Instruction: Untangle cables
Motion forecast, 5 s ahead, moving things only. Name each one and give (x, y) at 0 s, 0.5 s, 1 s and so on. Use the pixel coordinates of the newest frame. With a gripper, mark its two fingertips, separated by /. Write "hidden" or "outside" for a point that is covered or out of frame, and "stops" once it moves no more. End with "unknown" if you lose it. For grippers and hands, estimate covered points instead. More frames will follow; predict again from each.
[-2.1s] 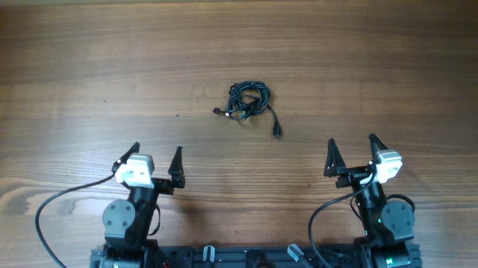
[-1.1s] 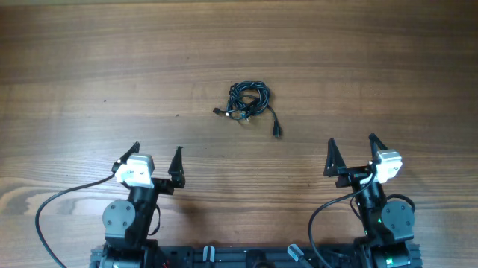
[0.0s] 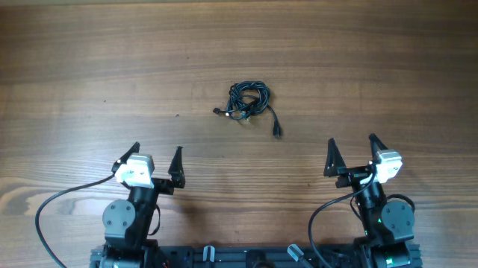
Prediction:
robot's left gripper: (139, 143)/(178, 147) (139, 143)/(178, 147) (137, 143)/(176, 147) (135, 144)/(175, 146) (141, 143)/(180, 148) (148, 138)/(187, 147) (150, 138)/(188, 148) (151, 127)/(189, 135) (150, 118)/(188, 121) (159, 120)/(194, 120) (162, 116)/(196, 111)
robot's right gripper: (331, 140)/(369, 135) (331, 140)/(369, 135) (331, 140)/(369, 135) (331, 140)/(369, 135) (331, 140)/(369, 135) (331, 140)/(369, 135) (326, 142)/(363, 134) (319, 131)/(356, 122) (306, 107)/(341, 97) (284, 83)/(310, 84) (266, 82)/(286, 87)

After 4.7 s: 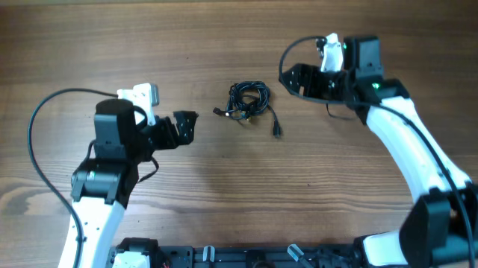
tangled black cable bundle: (248, 102) (248, 102) (243, 100) (236, 99) (232, 98) (232, 100) (229, 103) (227, 105) (226, 108) (221, 110) (219, 110)
robot's left gripper: (160, 118)/(194, 115) (162, 118)/(196, 113) (163, 120)/(195, 115) (163, 120)/(195, 115) (163, 120)/(195, 115) (152, 125)/(187, 116) (154, 129)/(188, 118) (154, 132)/(188, 121) (156, 132)/(187, 122) (156, 130)/(187, 120) (155, 122)/(189, 110)
robot's right gripper: (281, 78)/(305, 81) (260, 89)/(276, 93) (256, 96)/(262, 98) (249, 94)/(256, 96) (240, 94)/(250, 96) (242, 88)/(255, 87) (236, 88)/(251, 87) (236, 101)/(248, 101) (239, 103)/(241, 103) (235, 99)/(237, 99) (234, 101)/(236, 100)

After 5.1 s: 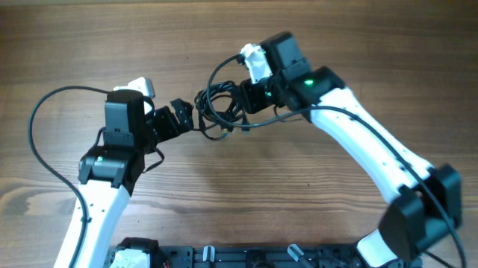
robot's left gripper: (157, 118)/(190, 106) (176, 111)/(201, 101) (182, 114)/(205, 105) (186, 108)/(207, 101) (173, 101)/(191, 93) (194, 103)/(207, 101) (207, 101)/(208, 101) (206, 103)/(208, 103) (193, 101)/(195, 100) stops
robot's right gripper: (236, 96)/(238, 95) (239, 96)/(241, 95) (238, 97)/(239, 96) (239, 95)/(240, 94) (239, 98)/(241, 97) (240, 97)/(242, 96) (239, 98)/(241, 97) (240, 98)/(244, 97) (245, 92)/(261, 88) stops

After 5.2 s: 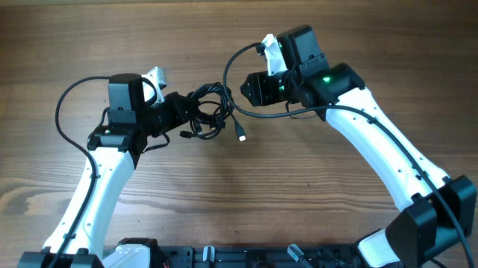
tangled black cable bundle: (212, 110) (220, 104) (221, 101) (225, 103) (231, 106) (231, 95) (224, 87) (217, 97) (218, 126) (209, 130) (200, 134)
robot's left gripper: (194, 104)/(195, 104) (208, 97)/(210, 96) (205, 96)/(207, 95) (205, 109)/(222, 98) (204, 107)/(215, 101) (217, 111)/(222, 107) (225, 104)/(225, 104) (218, 114)/(218, 114) (209, 128)/(220, 122) (183, 147)/(197, 142) (181, 149)/(194, 143)
robot's right gripper: (242, 90)/(261, 85) (226, 83)/(243, 85) (213, 83)/(219, 85) (227, 85)/(227, 85) (225, 100)/(225, 100) (225, 91)/(225, 91) (223, 88)/(223, 88) (226, 98)/(232, 97) (222, 99)/(245, 96) (240, 103)/(267, 99) (239, 98)/(267, 93)

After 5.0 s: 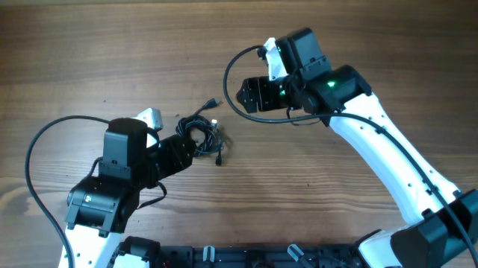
tangled black cable bundle: (200, 134) (200, 131) (201, 128) (204, 121) (217, 106) (225, 111) (227, 110) (229, 108) (222, 113) (214, 119) (211, 146)
robot's left gripper: (181, 149)/(194, 143) (179, 146)/(188, 142) (180, 146)/(188, 142) (182, 136)/(191, 130) (185, 116)/(202, 101) (196, 112)/(214, 102) (217, 113)/(219, 113) (214, 111)/(215, 110) (195, 112)/(197, 111) (205, 135)/(205, 132) (192, 157)/(191, 124)
robot's right gripper: (239, 98)/(267, 93) (221, 118)/(240, 114) (213, 136)/(225, 135) (222, 124)/(223, 124) (232, 113)/(233, 113) (231, 117)/(232, 117) (233, 115)/(233, 114) (258, 104)/(261, 104) (262, 86)/(277, 83) (268, 89)/(286, 91) (271, 90)/(291, 93)

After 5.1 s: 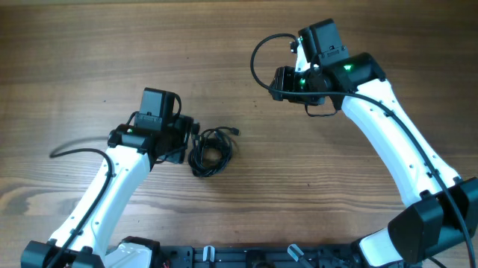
tangled black cable bundle: (211, 151) (211, 151) (211, 151) (211, 151) (212, 150) (216, 124) (222, 82) (220, 91) (229, 96) stops
robot's left gripper: (183, 149)/(189, 125) (182, 159)/(190, 154) (186, 164)/(198, 159) (191, 162)/(197, 160) (195, 160)/(196, 160) (229, 123)/(229, 123) (221, 102)/(221, 101) (211, 108)/(211, 108) (216, 112)/(216, 112) stops
robot's right gripper: (271, 90)/(291, 93) (270, 90)/(293, 93) (270, 91)/(293, 94) (270, 92)/(294, 94) (270, 92)/(294, 94) (266, 93)/(289, 94) (250, 78)/(263, 75) (241, 84)/(258, 80) (239, 87)/(252, 87) (237, 92)/(246, 93) (238, 89)/(238, 89)

